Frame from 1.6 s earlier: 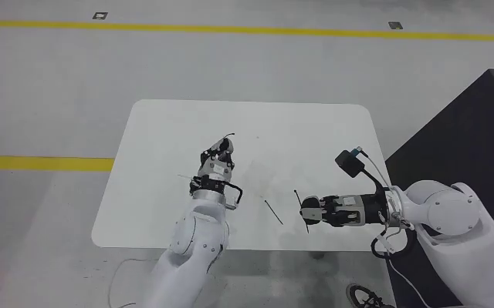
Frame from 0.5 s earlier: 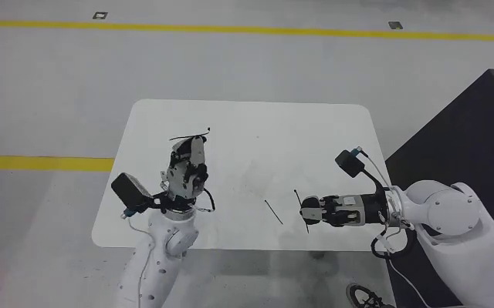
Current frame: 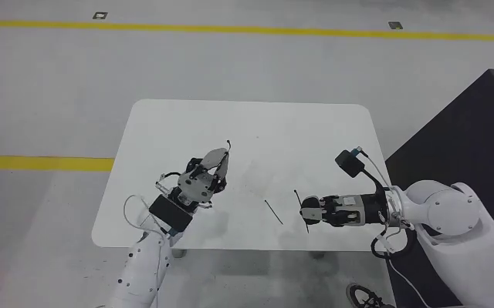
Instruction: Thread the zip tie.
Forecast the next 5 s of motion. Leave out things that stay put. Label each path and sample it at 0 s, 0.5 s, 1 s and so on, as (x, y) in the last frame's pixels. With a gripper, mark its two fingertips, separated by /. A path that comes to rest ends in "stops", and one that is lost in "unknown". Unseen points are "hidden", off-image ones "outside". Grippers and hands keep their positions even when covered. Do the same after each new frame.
black zip tie: (225, 154) (240, 159) (257, 173) (268, 186) (272, 191) stops
black zip tie: (302, 211) (306, 226) (304, 232) (298, 230) (295, 231) (294, 233) (296, 233) (296, 232) (295, 231) (295, 226) (295, 226)
robot's left gripper: (227, 152)/(228, 153) (246, 160)/(246, 160) (253, 166)/(253, 166) (269, 188)/(269, 187) stops
robot's right gripper: (298, 214)/(298, 214) (307, 244)/(306, 243) (301, 233)/(301, 233) (294, 233)/(294, 233) (291, 234)/(291, 234) (290, 235)/(290, 235) (292, 235)/(292, 235) (291, 236)/(291, 236) (291, 233)/(291, 233) (291, 231)/(291, 230) (291, 229)/(291, 228)

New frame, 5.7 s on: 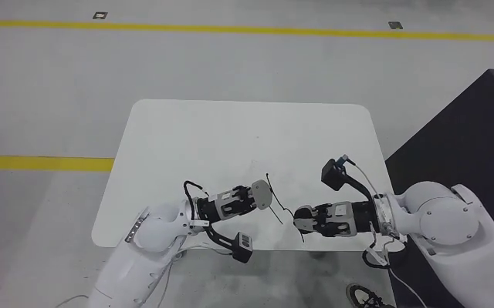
black zip tie: (273, 192) (273, 189) (273, 185) (272, 181) (272, 181) (272, 181) (272, 181) (272, 181) (272, 181) (272, 185) (271, 187)
black zip tie: (296, 223) (296, 223) (295, 223) (295, 223) (295, 223) (294, 223) (291, 221) (290, 220) (290, 220) (292, 217) (294, 214)
robot's left gripper: (272, 190)/(272, 189) (273, 188)/(273, 188) (273, 187)/(273, 187) (270, 179)/(270, 179) (270, 179)/(270, 179) (270, 179)/(270, 179) (270, 179)/(270, 179) (270, 179)/(270, 179) (270, 179)/(270, 179) (270, 180)/(270, 180) (270, 183)/(270, 183)

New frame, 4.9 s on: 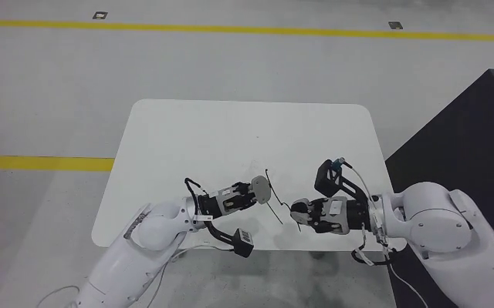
black zip tie: (294, 214) (294, 212) (296, 209) (296, 209) (296, 209) (296, 210) (296, 210) (296, 210) (296, 209) (293, 206) (293, 204)
robot's right gripper: (289, 216)/(289, 216) (290, 214)/(290, 213) (292, 210)/(292, 209) (292, 211)/(292, 210) (291, 211)/(291, 210) (292, 212)/(292, 211) (292, 212)/(292, 211) (292, 212)/(292, 211) (292, 210)/(292, 210) (289, 206)/(289, 205) (287, 203)/(287, 202)

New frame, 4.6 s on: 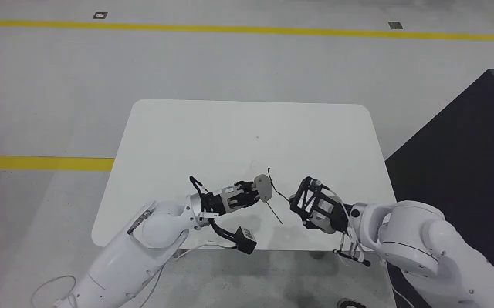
black zip tie: (272, 185) (272, 185) (267, 186) (269, 187) (270, 188) (272, 189) (272, 185) (270, 180) (270, 174) (272, 175) (279, 176)
black zip tie: (293, 205) (293, 204) (293, 203) (294, 202) (294, 202) (294, 201) (291, 200) (290, 198) stops
robot's left gripper: (273, 183)/(273, 183) (273, 184)/(272, 184) (267, 183)/(266, 183) (266, 179)/(266, 179) (268, 184)/(268, 184) (272, 187)/(271, 187) (274, 185)/(274, 185) (270, 178)/(270, 178) (270, 178)/(269, 177) (270, 184)/(263, 172) (256, 176)/(249, 161)
robot's right gripper: (288, 205)/(289, 204) (287, 203)/(287, 203) (289, 204)/(289, 204) (288, 205)/(288, 205) (290, 202)/(290, 202) (289, 202)/(289, 202) (287, 197)/(287, 197) (282, 198)/(282, 198) (284, 192)/(284, 192) (283, 194)/(283, 193) (285, 200)/(285, 199)

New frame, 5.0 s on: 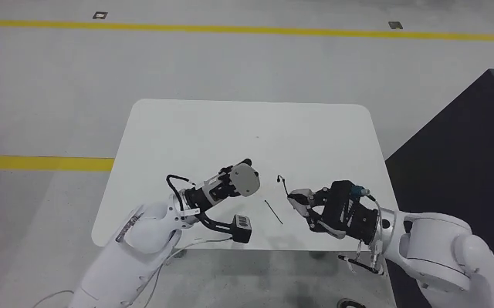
black zip tie: (279, 176) (280, 176) (280, 170) (279, 165) stops
robot's left gripper: (256, 176)/(249, 161) (254, 174)/(248, 162) (254, 174)/(248, 162) (254, 175)/(247, 161) (240, 165)/(233, 156) (185, 108)/(214, 165) (200, 135)/(220, 192) (206, 138)/(222, 186) (205, 138)/(223, 186) (223, 161)/(239, 204) (230, 167)/(246, 211)

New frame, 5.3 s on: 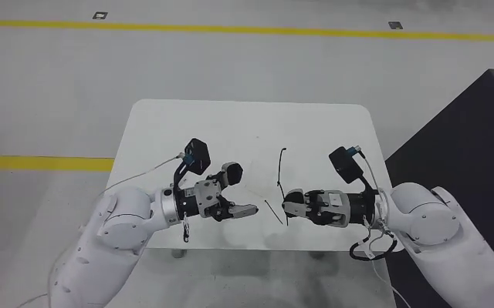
robot's left gripper: (240, 169)/(257, 213) (253, 168)/(277, 208) (263, 170)/(279, 196) (267, 171)/(280, 192) (272, 173)/(284, 193) (271, 171)/(283, 190) (275, 173)/(283, 189) (277, 174)/(284, 186) (280, 178)/(286, 190) (280, 178)/(285, 188) (283, 183)/(285, 188)

